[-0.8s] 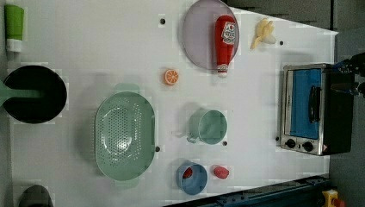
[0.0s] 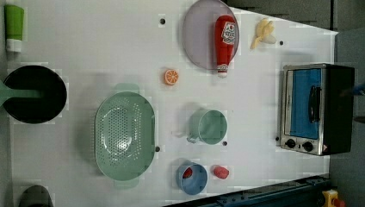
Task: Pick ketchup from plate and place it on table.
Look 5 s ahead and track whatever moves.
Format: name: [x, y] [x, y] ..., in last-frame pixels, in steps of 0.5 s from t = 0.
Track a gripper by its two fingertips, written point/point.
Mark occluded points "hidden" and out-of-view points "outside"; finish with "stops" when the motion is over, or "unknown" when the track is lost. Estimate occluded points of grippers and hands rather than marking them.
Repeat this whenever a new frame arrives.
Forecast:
red ketchup bottle: [225, 43] [225, 43] [225, 43] [225, 43] [225, 43] [225, 43] [225, 43] [227, 45] [254, 50] [277, 66] [277, 91]
black robot gripper: [342, 94]/[354, 119] [300, 80]/[314, 99] [258, 67]/[275, 79] [230, 61]/[248, 69] [218, 52]/[235, 57] [214, 41]/[231, 44] [213, 37]/[230, 40] [217, 40]/[232, 42] [243, 44]/[259, 46] [266, 59]/[283, 61] [265, 83]/[283, 85]

